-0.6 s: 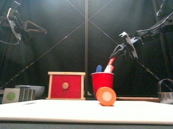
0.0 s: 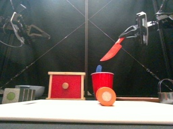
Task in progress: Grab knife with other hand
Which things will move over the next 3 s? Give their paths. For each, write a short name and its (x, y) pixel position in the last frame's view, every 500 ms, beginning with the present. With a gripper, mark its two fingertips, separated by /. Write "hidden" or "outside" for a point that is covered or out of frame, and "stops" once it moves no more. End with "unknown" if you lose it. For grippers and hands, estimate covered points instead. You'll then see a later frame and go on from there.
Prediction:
red plastic knife: (113, 51) (105, 50) (97, 49) (94, 47) (94, 48) (93, 49) (89, 50)
left gripper: (50, 37)/(49, 39) (57, 35)/(58, 41) (69, 37)/(69, 46) (89, 52)/(85, 59) (92, 53)/(88, 57) (89, 56)/(86, 57) (78, 54)/(75, 55)
right gripper: (119, 37)/(121, 38) (109, 33)/(111, 34) (100, 29)/(102, 30) (97, 27)/(99, 28) (97, 27)/(100, 28) (100, 28)/(103, 30) (108, 37)/(112, 39)

